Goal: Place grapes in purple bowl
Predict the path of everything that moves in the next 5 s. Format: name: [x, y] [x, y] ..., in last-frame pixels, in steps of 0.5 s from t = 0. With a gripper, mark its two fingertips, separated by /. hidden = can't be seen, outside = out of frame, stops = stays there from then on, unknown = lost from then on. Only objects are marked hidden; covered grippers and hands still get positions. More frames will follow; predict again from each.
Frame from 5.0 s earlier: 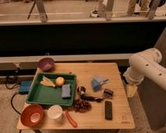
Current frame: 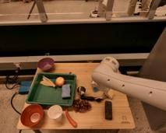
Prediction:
robot's right gripper: [109, 97]/[91, 87] [106, 99]/[88, 89] [102, 100]/[84, 92] [99, 102]/[81, 94] [94, 104]/[77, 96] [93, 106]/[77, 98] [93, 107]/[76, 99] [92, 108]/[76, 101] [93, 109]/[76, 102] [91, 110]/[77, 103] [87, 108]/[82, 106]

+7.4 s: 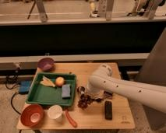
bunch of dark red grapes: [85, 101] [85, 100] [86, 99] [87, 98] [88, 97] [89, 96] [89, 96] [88, 94] [79, 84] [59, 75] [42, 66]
robot's right gripper: [88, 98]/[86, 96] [89, 95]/[87, 94] [90, 92]/[88, 91] [92, 91]/[90, 90] [93, 91]/[91, 90] [94, 91]/[91, 90] [94, 92]/[91, 90] [92, 90]/[90, 88] [80, 78]/[78, 76] [60, 69]/[57, 68] [44, 60]/[41, 59]

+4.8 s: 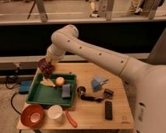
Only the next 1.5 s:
bunch of dark red grapes: [47, 69] [36, 60] [38, 60] [41, 59]
robot's right gripper: [49, 65]/[46, 63] [40, 55]/[38, 54] [45, 53]/[43, 51] [46, 55]/[45, 53]

